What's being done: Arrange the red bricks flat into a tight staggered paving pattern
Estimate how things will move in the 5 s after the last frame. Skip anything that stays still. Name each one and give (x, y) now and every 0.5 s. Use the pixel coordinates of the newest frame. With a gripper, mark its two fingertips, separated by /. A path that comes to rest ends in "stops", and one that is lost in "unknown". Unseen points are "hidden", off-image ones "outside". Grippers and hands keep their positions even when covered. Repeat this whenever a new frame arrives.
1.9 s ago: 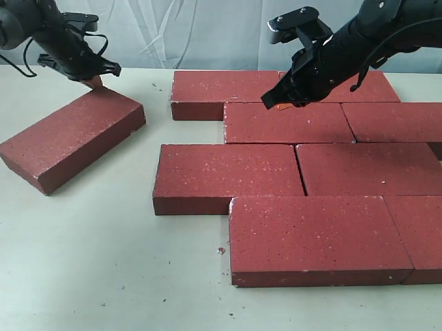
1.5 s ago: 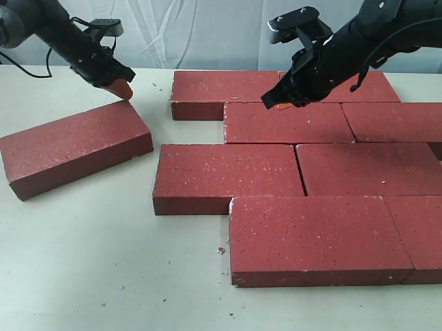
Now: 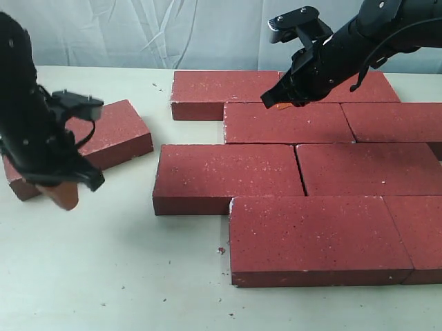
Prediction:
red brick: (76, 148) (76, 148) (75, 147) (75, 136) (74, 136) (74, 136) (74, 135) (77, 132) (80, 129) (86, 132) (91, 134)
robot's left gripper: (70, 206)/(70, 207) (41, 209)/(42, 209) (23, 191)/(23, 191) (8, 164)/(8, 164) (10, 104)/(10, 104) outside outside (5, 145)/(5, 145) (12, 135)/(13, 135) (26, 127)/(26, 127) (17, 130)/(17, 130)
robot's right gripper: (276, 104)/(276, 104) (276, 105)/(276, 105) (276, 105)/(276, 105) (276, 103)/(276, 103) (260, 110)/(260, 110) (179, 97)/(179, 97) (157, 118)/(157, 118) (143, 133)/(143, 133) (146, 119)/(146, 119) (158, 129)/(158, 129) (168, 140)/(168, 140)

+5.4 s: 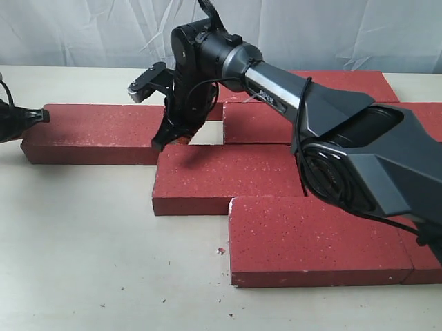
red brick: (94, 134) (96, 134) (96, 134) (97, 132) (97, 132) (98, 132) (101, 132) (101, 132) (104, 133) (111, 133) (118, 133)
robot's left gripper: (33, 132)/(33, 132) (36, 133)/(36, 133) (37, 133)/(37, 133) (32, 133)/(32, 133) (32, 133)/(33, 133) (33, 133)/(33, 133) (45, 131)/(45, 131) (49, 131)/(49, 131) (48, 127)/(48, 126) (53, 126)/(54, 126) (54, 126)/(54, 126)
robot's right gripper: (181, 144)/(181, 144) (176, 135)/(176, 135) (131, 153)/(131, 153) (141, 148)/(141, 148) (180, 98)/(180, 98) (173, 122)/(173, 122) (169, 127)/(169, 127) (171, 138)/(171, 138) (173, 140)/(173, 140) (183, 122)/(183, 122) (190, 101)/(190, 101)

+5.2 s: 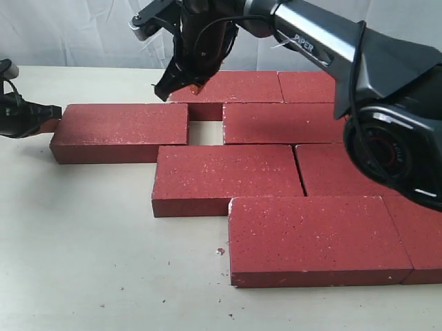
red brick: (121, 133) (126, 133) (133, 133) (151, 133) (160, 132) stops
robot's left gripper: (61, 126)/(61, 126) (67, 130)/(67, 130) (71, 131)/(72, 131) (93, 131)/(93, 131) (103, 130)/(103, 130) (89, 130)/(89, 130) (83, 125)/(84, 125) (104, 87)/(104, 87) outside outside outside
robot's right gripper: (195, 92)/(195, 92) (259, 114)/(259, 114) (334, 99)/(334, 99) (332, 94)/(332, 94) (330, 91)/(330, 91) (330, 91)/(330, 91) (328, 88)/(328, 88) (310, 68)/(310, 68) (379, 35)/(379, 35) outside outside

